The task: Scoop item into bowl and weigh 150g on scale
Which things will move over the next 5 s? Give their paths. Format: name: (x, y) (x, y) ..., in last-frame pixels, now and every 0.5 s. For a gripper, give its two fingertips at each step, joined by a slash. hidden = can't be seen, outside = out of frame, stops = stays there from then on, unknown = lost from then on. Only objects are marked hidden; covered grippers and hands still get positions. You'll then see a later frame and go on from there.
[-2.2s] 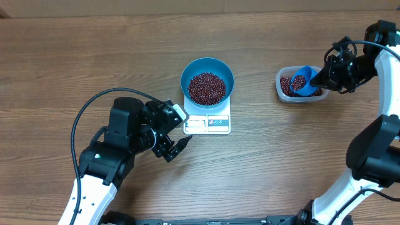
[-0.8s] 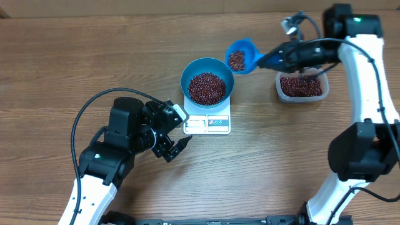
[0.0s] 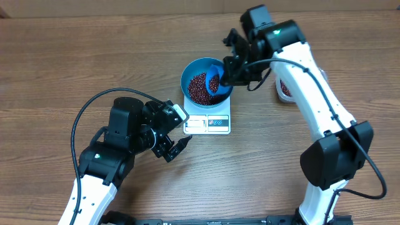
blue plastic scoop: (217, 80) (220, 80) (218, 79) (217, 79) (217, 79) (217, 79) (217, 79) (221, 71) (249, 56) (300, 62) (319, 69)
robot's right gripper: (224, 83)/(224, 83) (226, 79)/(226, 79) (222, 78)/(222, 78) (218, 80)/(218, 80) (219, 80)/(219, 80) (219, 80)/(219, 80) (216, 82)/(216, 82) (221, 73)/(221, 73) (268, 53)/(268, 53) (310, 63)/(310, 63) (322, 70)/(322, 70)

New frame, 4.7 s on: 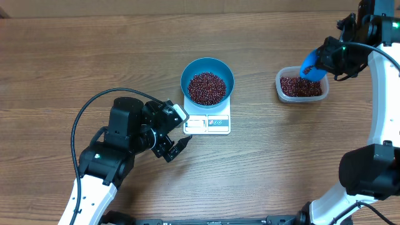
blue plastic scoop: (315, 66) (321, 71) (326, 71) (302, 60) (279, 49) (252, 47) (225, 60) (219, 70) (215, 69) (213, 73) (212, 77)
robot's right gripper: (318, 66)/(318, 66) (320, 70)/(320, 70) (322, 69)/(322, 69) (322, 66)/(322, 66) (288, 54)/(288, 54) (244, 55)/(244, 55) (230, 70)/(230, 70) (218, 79)/(218, 79) (218, 73)/(218, 73) (218, 79)/(218, 79) (216, 83)/(216, 83)

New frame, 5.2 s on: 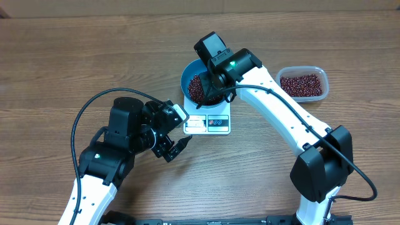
blue plastic scoop: (211, 79) (208, 80) (204, 82) (203, 82) (204, 81) stops
robot's right gripper: (216, 84)/(216, 84) (211, 88)/(211, 88) (205, 91)/(205, 91) (199, 90)/(199, 90) (207, 83)/(207, 83) (208, 83)/(208, 83) (217, 79)/(217, 79) (212, 86)/(212, 86) (207, 89)/(207, 89) (211, 85)/(211, 85) (210, 84)/(210, 84)

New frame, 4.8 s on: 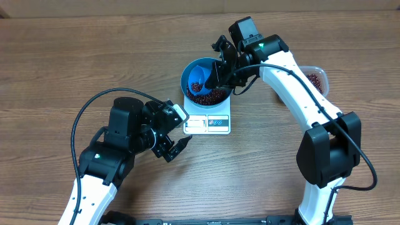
blue plastic scoop: (203, 80) (207, 77) (208, 78) (211, 70) (247, 57) (300, 61) (310, 68) (319, 75) (317, 75) (310, 72) (304, 75)
robot's right gripper: (208, 85)/(208, 85) (213, 83)/(213, 83) (214, 83)/(214, 83) (219, 76)/(219, 76) (254, 64)/(254, 64) (302, 68)/(302, 68) (321, 76)/(321, 76) (323, 79)/(323, 79) (325, 78)/(325, 78) (308, 70)/(308, 70) (298, 73)/(298, 73)

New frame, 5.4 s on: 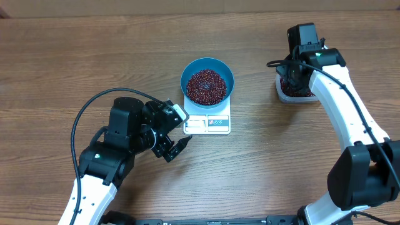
blue plastic scoop: (299, 79) (299, 81) (295, 85) stops
robot's left gripper: (169, 111)/(190, 138) (169, 111)/(190, 138) (169, 111)/(190, 138) (169, 111)/(190, 138) (169, 111)/(190, 138) (169, 111)/(190, 138) (169, 111)/(190, 138) (169, 111)/(190, 138) (167, 110)/(188, 137) (163, 117)/(185, 143) (162, 122)/(184, 148)
robot's right gripper: (293, 77)/(293, 77) (296, 76)/(296, 76) (289, 71)/(302, 85) (286, 73)/(307, 95) (290, 77)/(320, 95) (288, 91)/(325, 99) stops

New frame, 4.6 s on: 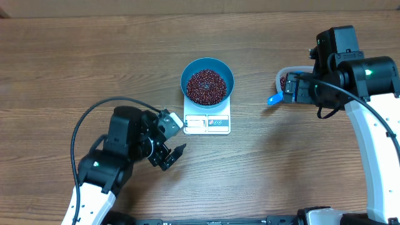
robot's left gripper: (162, 120)/(184, 146) (161, 119)/(184, 145) (135, 113)/(169, 133) (113, 123)/(148, 131) (106, 131)/(140, 132) stops
robot's right gripper: (287, 94)/(325, 98) (287, 94)/(325, 98) (287, 94)/(325, 98) (287, 94)/(325, 98) (287, 94)/(325, 98) (287, 94)/(325, 98) (287, 94)/(325, 98) (287, 94)/(325, 98) (286, 77)/(323, 82) (282, 51)/(317, 52) (277, 106)/(309, 99)

